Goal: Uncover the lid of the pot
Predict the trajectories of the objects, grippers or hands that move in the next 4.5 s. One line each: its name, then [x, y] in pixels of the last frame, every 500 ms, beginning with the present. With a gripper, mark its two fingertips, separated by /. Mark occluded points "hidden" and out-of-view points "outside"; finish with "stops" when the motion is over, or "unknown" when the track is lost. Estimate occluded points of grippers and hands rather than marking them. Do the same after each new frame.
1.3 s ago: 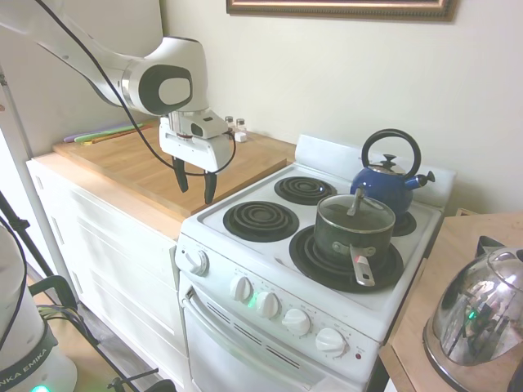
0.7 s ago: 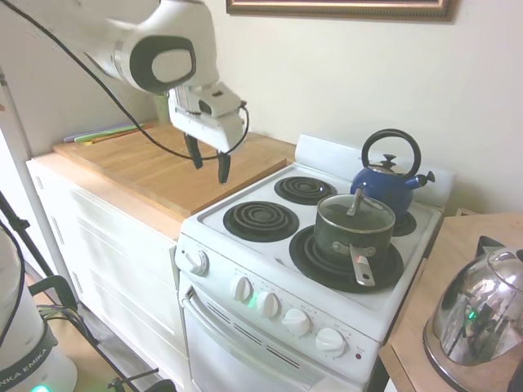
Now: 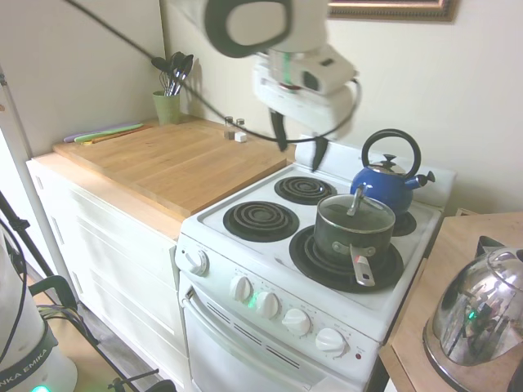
glass pot lid: [355, 212] [355, 212] [356, 212] [357, 212] [339, 199] [294, 168] [252, 156] [229, 167] stops
robot gripper: [283, 150]/[314, 171] [326, 173]/[361, 185] [353, 189]/[384, 194] [356, 193]/[371, 196] [339, 183]/[344, 185] [293, 153]/[298, 155] [251, 144]/[255, 145] [228, 156]/[232, 157] [222, 158]/[227, 159] [221, 158]/[227, 159]

